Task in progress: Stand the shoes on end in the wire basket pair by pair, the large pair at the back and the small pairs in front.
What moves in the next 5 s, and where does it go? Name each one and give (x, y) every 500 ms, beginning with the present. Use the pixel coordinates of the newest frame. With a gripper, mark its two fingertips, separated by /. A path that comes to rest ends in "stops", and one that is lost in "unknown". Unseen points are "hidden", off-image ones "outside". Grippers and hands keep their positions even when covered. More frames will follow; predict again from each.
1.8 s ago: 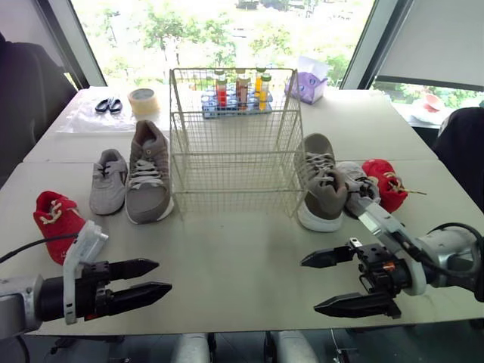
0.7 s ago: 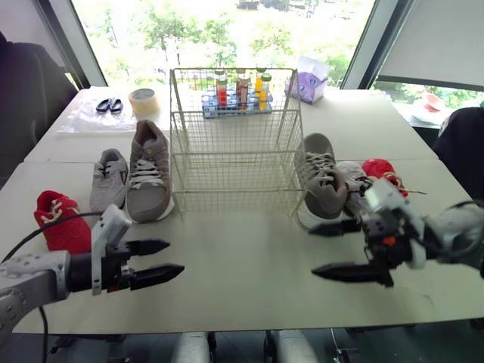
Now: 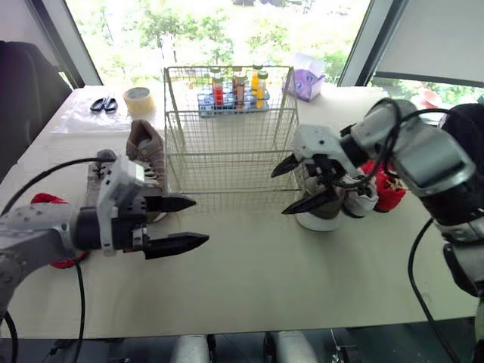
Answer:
white wire basket: (237, 142) (231, 146) (225, 149) stops
large grey sneaker: (320, 184) (320, 184) (320, 184) (320, 184) (320, 184) (320, 184) (320, 184) (307, 183) (368, 119) (348, 4) (291, 10)
left gripper: (197, 203)/(209, 237) (206, 216)/(219, 251) (215, 229)/(228, 264) (221, 235)/(233, 270) (238, 194)/(257, 215) (228, 197)/(253, 220) (223, 217)/(250, 245) (218, 234)/(243, 265) (222, 169)/(245, 194) (174, 67)/(183, 65) (163, 32)/(174, 45)
right gripper: (271, 175)/(281, 213) (270, 188)/(276, 214) (268, 200)/(270, 216) (264, 203)/(265, 221) (310, 175)/(335, 177) (319, 176)/(355, 173) (308, 191)/(340, 186) (299, 189)/(324, 184) (357, 129)/(382, 113) (371, 0)/(393, 0) (341, 0)/(355, 2)

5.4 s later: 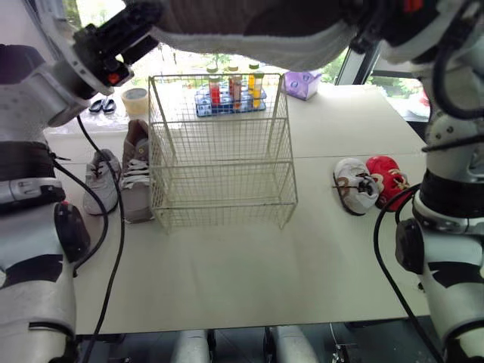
large grey sneaker: (246, 15) (224, 29) (200, 21) (177, 8) (178, 3) (218, 11) (257, 5) (271, 26) (271, 58) (259, 93) (257, 100)
left gripper: (155, 4)/(166, 29) (147, 1)/(157, 11) (138, 1)/(145, 11) (130, 1)/(132, 16) (134, 10)/(136, 30) (159, 32)/(162, 59) (185, 63)/(191, 71) (181, 129)/(202, 131) (182, 179)/(213, 187) (182, 180)/(213, 189) (178, 169)/(208, 178)
right gripper: (318, 0)/(325, 4) (289, 0)/(300, 1) (276, 7)/(285, 14) (267, 16)/(273, 31) (265, 17)/(267, 36) (272, 6)/(270, 20) (304, 0)/(300, 4) (302, 17)/(312, 9) (276, 60)/(300, 37) (270, 89)/(286, 52) (310, 69)/(324, 27)

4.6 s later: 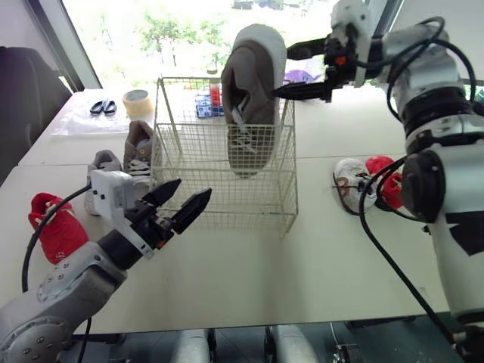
large grey sneaker: (141, 173) (141, 173) (141, 173) (141, 173) (144, 171) (140, 140) (121, 41) (169, 31) (192, 53) (188, 75) (188, 93)
left gripper: (181, 179)/(212, 188) (178, 166)/(207, 175) (130, 148)/(140, 155) (126, 142)/(130, 149) (143, 150)/(146, 156) (135, 130)/(137, 137) (86, 24)/(96, 35) (145, 0)/(154, 8) (173, 26)/(183, 31) (157, 61)/(183, 71) (159, 105)/(192, 123)
right gripper: (271, 92)/(284, 53) (320, 63)/(334, 20) (314, 136)/(316, 155) (304, 178)/(295, 221) (302, 184)/(291, 226) (316, 175)/(304, 215) (328, 157)/(315, 192) (333, 151)/(319, 186) (329, 150)/(316, 185) (323, 153)/(311, 187) (325, 154)/(311, 183)

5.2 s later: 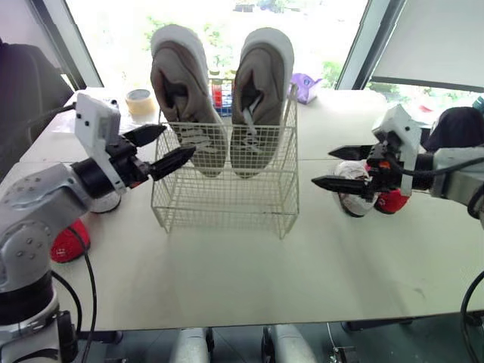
small white shoe: (356, 188) (356, 188) (356, 188) (354, 188) (349, 183) (423, 4) (314, 50) (239, 66) (216, 38) (202, 17) (220, 27)
left gripper: (166, 126)/(196, 147) (219, 175)/(248, 194) (240, 199)/(268, 227) (247, 208)/(273, 238) (237, 217)/(262, 247) (191, 92)/(206, 99) (175, 68)/(187, 70) (165, 47)/(172, 50) (161, 31)/(165, 43) (162, 22)/(163, 42) (184, 40)/(181, 61)
right gripper: (328, 154)/(311, 180) (382, 151)/(347, 157) (376, 190)/(345, 193) (362, 197)/(335, 199) (355, 185)/(334, 186) (431, 0)/(397, 0) (348, 40)/(329, 74) (306, 57)/(295, 105) (326, 41)/(315, 73) (332, 25)/(322, 41) (285, 4)/(277, 13)

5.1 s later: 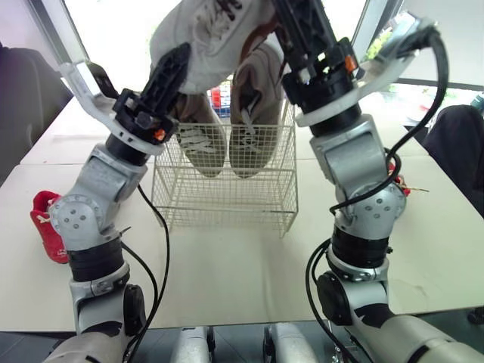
small white shoe: (223, 29) (226, 35) (262, 72) (289, 107) (280, 133) (270, 159) stops
small white shoe: hidden hidden hidden (106, 182) (106, 182) (106, 182) (106, 182) (106, 182) (103, 179) (103, 131) (151, 91)
left gripper: (188, 43)/(185, 64) (188, 55)/(188, 74) (196, 114)/(207, 126) (198, 162)/(219, 169) (180, 165)/(200, 172) (162, 168)/(181, 175) (83, 128)/(91, 131) (101, 164)/(103, 170) (102, 169)/(103, 175) (90, 119)/(96, 123) (128, 79)/(139, 81)
right gripper: (276, 0)/(268, 8) (278, 5)/(271, 9) (292, 42)/(286, 51) (304, 75)/(299, 90) (307, 92)/(301, 114) (309, 109)/(303, 139) (306, 115)/(311, 163) (284, 203)/(297, 253) (288, 203)/(296, 250) (295, 183)/(299, 222) (312, 173)/(311, 199)

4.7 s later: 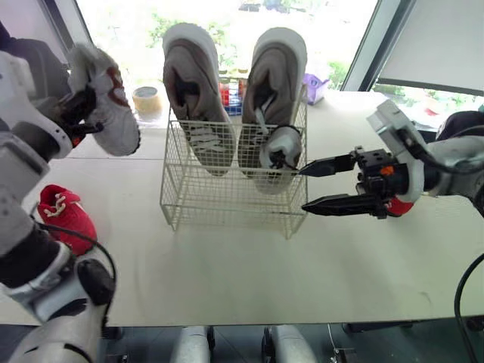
small white shoe: (104, 101) (181, 85) (214, 107) (220, 125) (219, 142) (218, 159) (216, 163) (213, 163) stops
small red shoe: (386, 185) (386, 185) (386, 185) (386, 185) (386, 185) (386, 185) (386, 185) (385, 183) (382, 178) (347, 77) (291, 24)
left gripper: (86, 87)/(95, 91) (157, 73)/(169, 75) (195, 99)/(205, 99) (206, 136)/(221, 139) (210, 175)/(232, 182) (215, 214)/(243, 225) (233, 232)/(262, 252) (236, 242)/(266, 264) (231, 251)/(261, 271) (170, 112)/(189, 119) (133, 27)/(143, 26)
right gripper: (298, 172)/(301, 207) (321, 174)/(318, 193) (324, 170)/(320, 188) (345, 170)/(334, 185) (370, 172)/(351, 181) (396, 174)/(367, 177) (407, 197)/(375, 196) (403, 196)/(376, 195) (396, 181)/(374, 184) (362, 78)/(346, 89) (321, 13)/(302, 47)

